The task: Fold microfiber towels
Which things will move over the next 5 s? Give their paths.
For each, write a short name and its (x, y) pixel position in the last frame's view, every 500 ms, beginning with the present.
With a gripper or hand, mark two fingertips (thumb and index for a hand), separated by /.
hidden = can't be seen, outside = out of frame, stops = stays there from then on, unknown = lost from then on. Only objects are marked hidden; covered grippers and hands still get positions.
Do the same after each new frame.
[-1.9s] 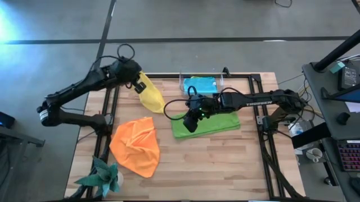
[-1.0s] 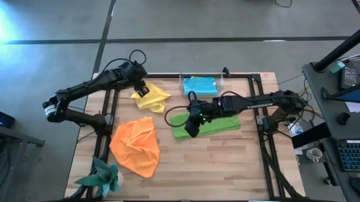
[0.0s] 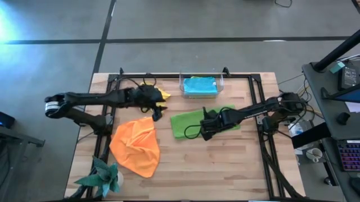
green towel: (205, 122) (205, 122) (205, 122) (205, 123) (206, 125) (206, 127) (206, 127) (206, 127) (212, 132) (218, 136) (217, 136)
robot's left gripper: (166, 102)/(167, 108) (173, 113)/(175, 120) (178, 118)/(179, 123) (179, 123)/(179, 128) (183, 133)/(182, 139) (181, 121)/(181, 127) (175, 108)/(176, 114) (172, 109)/(173, 115) (172, 110)/(173, 117) (173, 110)/(174, 116) (177, 109)/(178, 115)
robot's right gripper: (212, 129)/(215, 127) (217, 127)/(220, 125) (215, 126)/(218, 125) (217, 124)/(220, 123) (206, 123)/(208, 122) (196, 129)/(199, 128) (193, 134)/(196, 133) (191, 144)/(193, 144) (205, 154)/(206, 153) (218, 160)/(219, 159) (210, 160)/(211, 158)

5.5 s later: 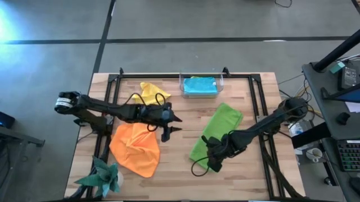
green towel: (216, 137) (216, 137) (216, 137) (215, 137) (211, 141) (203, 148) (200, 151) stops
hand on the left: outside outside outside outside outside outside outside outside outside (1, 82)/(2, 85) (13, 99)/(19, 101)
robot's left gripper: (182, 122)/(182, 129) (196, 134)/(196, 141) (202, 138)/(202, 145) (201, 143)/(201, 147) (190, 150)/(191, 151) (186, 165)/(186, 165) (195, 164)/(195, 164) (194, 158)/(194, 164) (183, 156)/(181, 164) (178, 168)/(175, 175) (180, 178)/(176, 183)
robot's right gripper: (215, 157)/(216, 155) (219, 153)/(220, 151) (221, 156)/(223, 155) (222, 157)/(223, 155) (223, 156)/(224, 155) (224, 155)/(225, 154) (224, 157)/(225, 155) (219, 170)/(220, 169) (216, 186)/(216, 182) (210, 198)/(208, 189) (208, 196)/(206, 188)

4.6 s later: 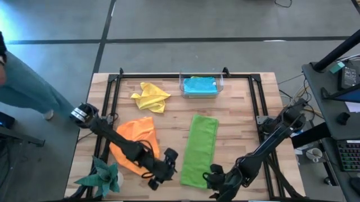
green towel: (200, 151) (200, 151) (200, 151) (200, 151) (200, 152) (200, 154) (197, 163) (194, 168) (195, 163) stops
hand on the left: (1, 82)/(2, 85) (16, 103)/(23, 105) (19, 139)/(25, 139) (25, 183)/(30, 181) outside outside outside outside outside outside outside
robot's left gripper: (177, 172)/(173, 179) (180, 179)/(176, 185) (181, 178)/(177, 183) (184, 180)/(180, 185) (185, 176)/(182, 181) (183, 179)/(183, 179) (177, 186)/(177, 186) (180, 179)/(180, 179) (183, 156)/(183, 156) (185, 150)/(185, 150) (185, 148)/(185, 148)
robot's right gripper: (210, 198)/(208, 189) (208, 196)/(207, 187) (205, 194)/(204, 185) (205, 191)/(205, 183) (205, 188)/(205, 184) (204, 189)/(204, 189) (201, 199)/(201, 199) (205, 189)/(205, 189) (207, 164)/(207, 164) (211, 152)/(211, 152) (212, 151)/(212, 150)

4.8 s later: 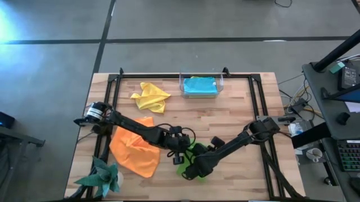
green towel: (195, 160) (195, 160) (195, 160) (196, 160) (197, 160) (193, 159) (192, 152) (191, 145) stops
robot's left gripper: (186, 148)/(186, 148) (185, 147)/(185, 149) (181, 146)/(182, 153) (189, 161)/(190, 168) (185, 164)/(187, 170) (178, 159)/(177, 163) (179, 142)/(177, 145) (187, 125)/(184, 127) (185, 121)/(185, 124) (183, 118)/(184, 122) (171, 110)/(174, 117)
robot's right gripper: (212, 151)/(212, 151) (211, 151)/(212, 149) (212, 150)/(214, 147) (218, 141)/(220, 139) (220, 138)/(222, 136) (220, 140)/(222, 138) (225, 141)/(226, 139) (231, 136)/(233, 135) (232, 134)/(234, 133) (232, 135)/(234, 133) (227, 130)/(229, 128)

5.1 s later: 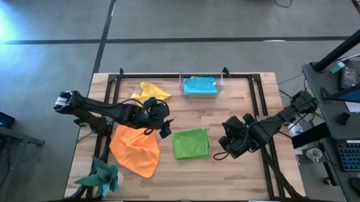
green towel: (191, 144) (191, 144) (191, 144) (191, 144) (191, 144) (191, 144) (191, 144) (191, 144) (192, 144) (194, 143) (198, 133)
robot's left gripper: (169, 111)/(173, 118) (166, 129)/(170, 135) (166, 139)/(170, 142) (168, 143)/(174, 146) (170, 142)/(175, 144) (170, 140)/(176, 142) (171, 137)/(177, 139) (173, 138)/(179, 140) (178, 136)/(180, 137) (184, 137)/(184, 137) (192, 127)/(192, 127)
robot's right gripper: (227, 129)/(229, 127) (230, 120)/(232, 118) (224, 124)/(225, 123) (218, 126)/(221, 123) (210, 129)/(215, 127) (206, 132)/(211, 130) (203, 132)/(207, 131) (199, 136)/(203, 134) (201, 137)/(202, 137) (200, 137)/(200, 137) (202, 130)/(202, 130)

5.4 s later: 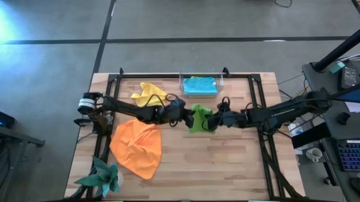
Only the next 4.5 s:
green towel: (201, 118) (201, 102) (201, 88) (200, 85) (201, 83) stops
robot's left gripper: (195, 110)/(195, 110) (192, 91)/(192, 91) (188, 80)/(188, 80) (190, 75)/(190, 75) stops
robot's right gripper: (205, 116)/(205, 116) (209, 95)/(209, 95) (209, 84)/(210, 84) (208, 78)/(208, 78) (207, 76)/(207, 76) (209, 76)/(209, 76) (211, 77)/(211, 77) (211, 78)/(213, 77) stops

